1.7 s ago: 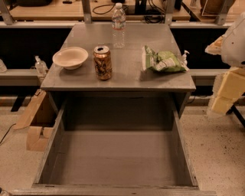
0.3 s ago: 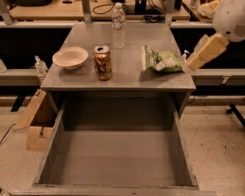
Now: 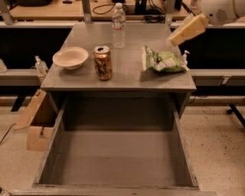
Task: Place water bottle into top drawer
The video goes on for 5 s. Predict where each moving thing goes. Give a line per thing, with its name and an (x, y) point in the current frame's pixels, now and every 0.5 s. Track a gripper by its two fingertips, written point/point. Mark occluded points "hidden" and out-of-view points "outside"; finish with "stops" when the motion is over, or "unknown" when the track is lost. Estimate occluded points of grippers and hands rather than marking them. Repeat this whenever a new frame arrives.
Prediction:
clear plastic water bottle: (119, 26) (119, 26) (119, 26) (119, 26) (119, 26) (119, 26) (119, 26) (118, 26) (116, 26) (114, 23) (113, 20)
robot gripper: (169, 43)/(190, 2) (149, 34)/(171, 3) (137, 30)/(160, 3) (127, 28)/(152, 2) (114, 24)/(140, 5) (108, 25)/(133, 9) (104, 26)/(126, 13) (103, 26)/(120, 18) (107, 24)/(114, 21) (105, 22)/(113, 18) (104, 19)/(111, 15)

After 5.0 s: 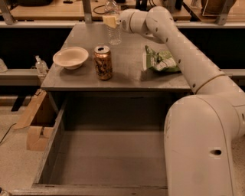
clear plastic water bottle: (113, 20) (114, 18) (116, 15) (121, 18) (123, 22) (122, 35) (114, 70) (106, 101) (101, 113) (96, 119) (91, 125)
robot gripper: (104, 19)/(111, 15) (104, 15)/(111, 10) (103, 10)/(112, 5) (107, 15)/(116, 8) (109, 20)/(119, 12) (108, 35)/(119, 26) (101, 71)/(113, 60) (93, 105)/(105, 90) (89, 117)/(100, 103) (85, 123)/(95, 109) (80, 129)/(90, 115)

